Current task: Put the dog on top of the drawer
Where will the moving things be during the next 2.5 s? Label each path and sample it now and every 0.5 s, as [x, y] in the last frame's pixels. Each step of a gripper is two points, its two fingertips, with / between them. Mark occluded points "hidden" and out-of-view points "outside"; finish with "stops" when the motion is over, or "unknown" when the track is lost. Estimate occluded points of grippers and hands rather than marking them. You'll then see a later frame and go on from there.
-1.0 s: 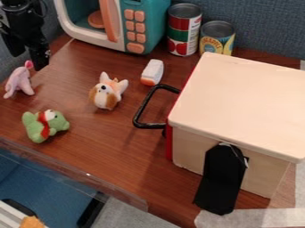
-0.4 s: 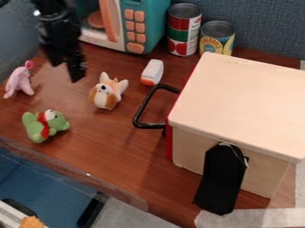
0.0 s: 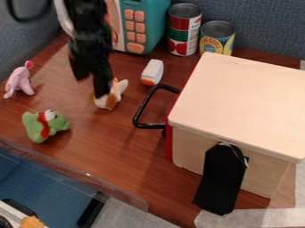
white and brown plush dog: [108, 92] [112, 90] [118, 82] [138, 63] [183, 57] [210, 63]
black robot gripper: [101, 97]/[81, 79] [111, 105]/[94, 93] [116, 100]/[103, 91] [133, 83]/[120, 74] [175, 80]/[163, 69] [199, 85]/[188, 74]

